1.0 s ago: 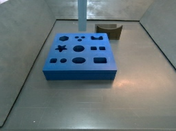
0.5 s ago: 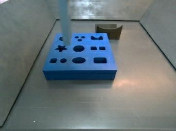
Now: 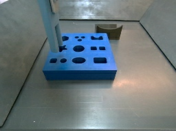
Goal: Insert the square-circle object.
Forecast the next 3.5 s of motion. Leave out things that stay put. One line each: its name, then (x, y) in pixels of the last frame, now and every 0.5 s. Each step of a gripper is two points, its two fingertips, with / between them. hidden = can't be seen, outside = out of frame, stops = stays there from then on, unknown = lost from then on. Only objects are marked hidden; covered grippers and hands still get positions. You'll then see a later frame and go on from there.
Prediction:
light blue square-circle peg: (52, 22) (51, 22) (52, 25) (52, 31) (52, 39) (52, 40) (53, 48) (53, 52)
white robot gripper: (55, 12)/(48, 11) (54, 13)/(49, 11) (53, 18)/(51, 14) (51, 25)/(52, 20) (49, 34)/(51, 29) (49, 35)/(51, 31) (51, 45)/(53, 40) (51, 49)/(53, 44)

